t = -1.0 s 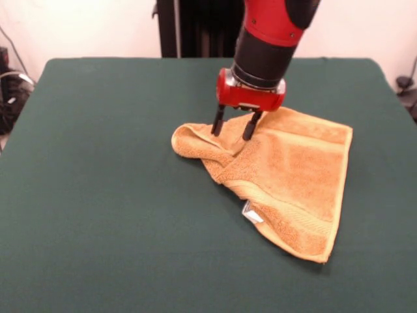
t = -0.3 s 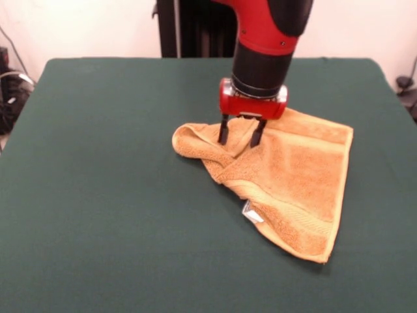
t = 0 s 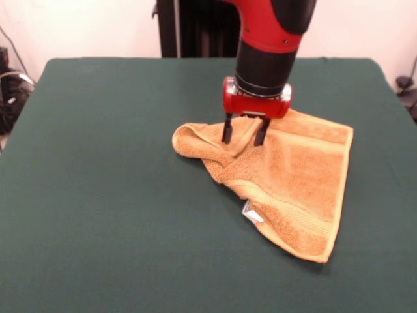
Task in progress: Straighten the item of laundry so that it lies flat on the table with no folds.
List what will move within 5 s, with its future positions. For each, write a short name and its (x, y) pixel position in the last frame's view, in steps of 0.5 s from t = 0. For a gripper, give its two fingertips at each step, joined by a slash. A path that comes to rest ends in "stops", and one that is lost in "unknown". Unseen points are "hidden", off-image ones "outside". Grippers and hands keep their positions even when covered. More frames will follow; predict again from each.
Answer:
gripper: (256, 149)/(232, 145) (269, 152)/(244, 149) (281, 160)/(256, 158) (276, 166)/(251, 164) (271, 162)/(247, 159) (268, 151)/(243, 148) (255, 149)/(229, 145) (195, 157)/(170, 152) (181, 161)/(157, 155) (179, 163)/(154, 158) (175, 165)/(150, 160)

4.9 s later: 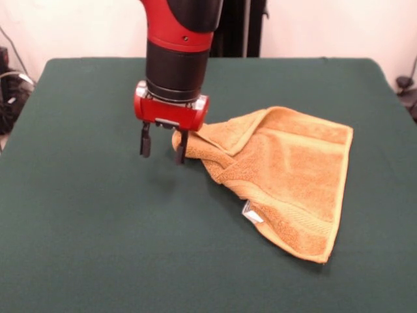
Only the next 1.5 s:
gripper: (176, 165)/(151, 159) (167, 167)/(142, 161) (166, 172)/(141, 166) (172, 177)/(148, 171)

